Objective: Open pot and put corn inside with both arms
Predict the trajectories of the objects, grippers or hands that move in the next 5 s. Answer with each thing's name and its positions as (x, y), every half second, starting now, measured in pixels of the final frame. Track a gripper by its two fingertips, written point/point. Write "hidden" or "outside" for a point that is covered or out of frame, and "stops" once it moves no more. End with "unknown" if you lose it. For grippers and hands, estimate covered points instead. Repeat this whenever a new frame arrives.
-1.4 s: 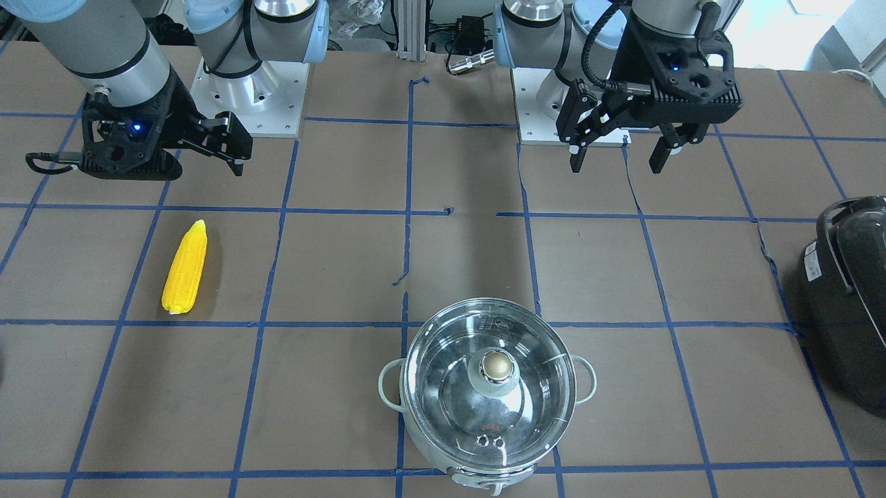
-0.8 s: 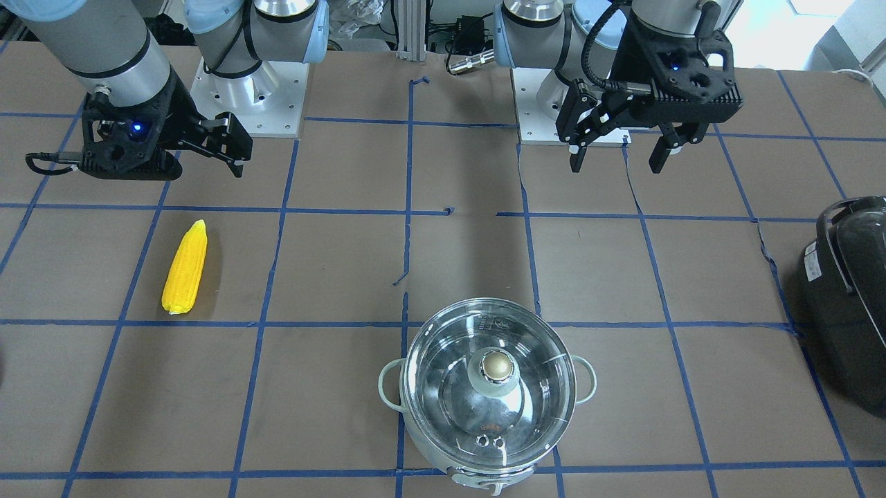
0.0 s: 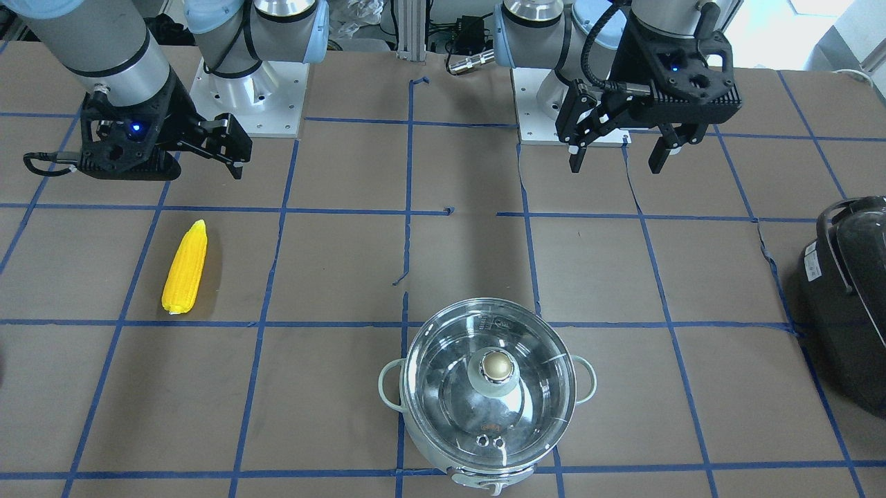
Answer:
robot's left gripper: (649, 170)/(576, 169) (649, 170)/(576, 169) (649, 170)/(576, 169) (648, 170)/(576, 169) (647, 170)/(575, 169) (647, 170)/(575, 169) (647, 176)/(575, 175) (588, 256)/(516, 257) (532, 344)/(464, 348) (521, 369)/(455, 373) (517, 371)/(461, 374)
robot's right gripper: (237, 174)/(170, 172) (237, 174)/(169, 172) (235, 172)/(167, 170) (232, 170)/(163, 168) (232, 170)/(162, 167) (235, 165)/(166, 164) (220, 167)/(151, 162) (203, 200)/(136, 191) (186, 234)/(129, 222) (202, 254)/(149, 245) (208, 264)/(158, 256)

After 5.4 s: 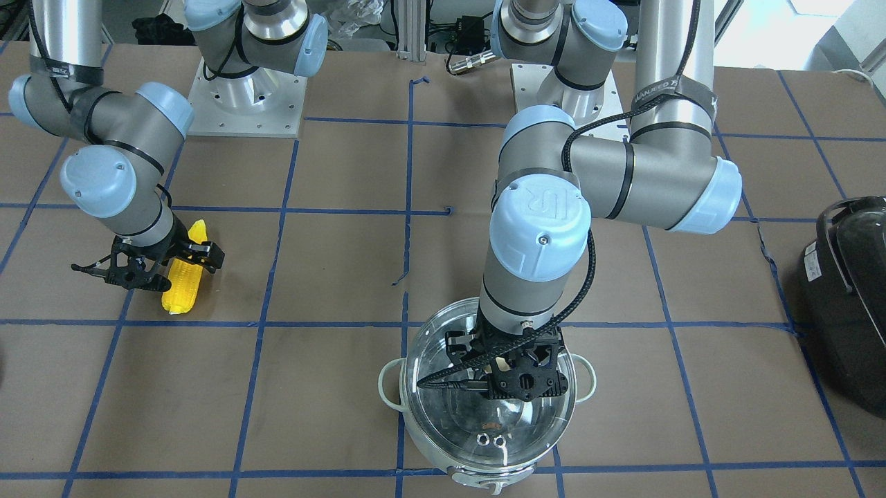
yellow corn cob: (184, 267) (178, 275) (171, 283) (165, 291) (271, 306) (344, 321) (387, 335) (439, 359) (470, 385) (479, 399) (487, 393)
glass pot lid with knob: (489, 379) (556, 366) (623, 354) (690, 341) (708, 337) (705, 333) (688, 328) (682, 327) (678, 328) stops
robot's left gripper: (511, 371)/(476, 373) (540, 366)/(505, 369) (634, 351)/(598, 353) (717, 334)/(682, 335) (740, 329)/(710, 330) (723, 325)/(696, 326) (708, 321)/(682, 322) (703, 322)/(678, 322) (702, 321)/(674, 322) (710, 323)/(674, 324) (729, 327)/(686, 328)
robot's right gripper: (212, 267)/(167, 260) (199, 269)/(176, 265) (171, 285)/(152, 281) (183, 292)/(162, 287) (289, 295)/(266, 288) (367, 308)/(344, 301) (402, 327)/(379, 321) (460, 348)/(437, 345) (485, 385)/(461, 382) (486, 396)/(462, 393) (505, 385)/(444, 379)

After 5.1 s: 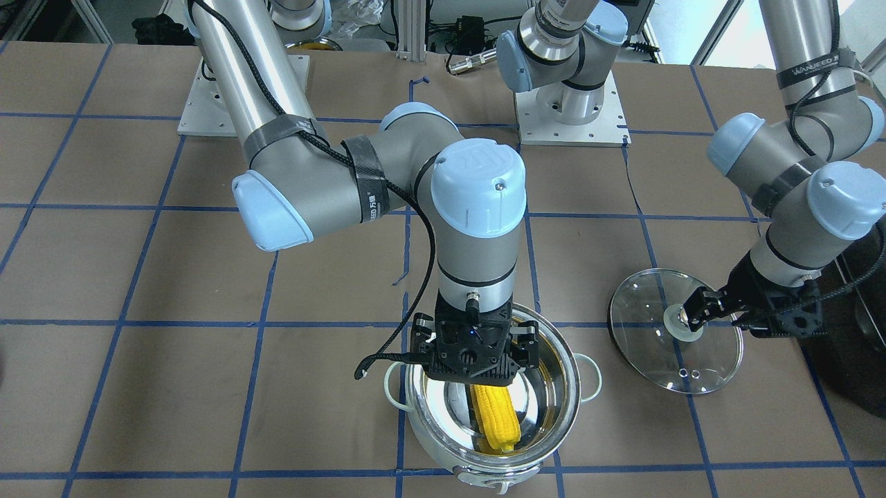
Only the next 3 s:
robot's left gripper: (735, 327)/(690, 328) (738, 310)/(684, 312) (696, 245)/(631, 250) (657, 179)/(586, 181) (650, 156)/(580, 158) stops
robot's right gripper: (506, 377)/(440, 371) (480, 345)/(411, 339) (419, 341)/(349, 334) (320, 301)/(248, 292) (255, 246)/(186, 240) (239, 192)/(168, 189) (237, 173)/(166, 170)

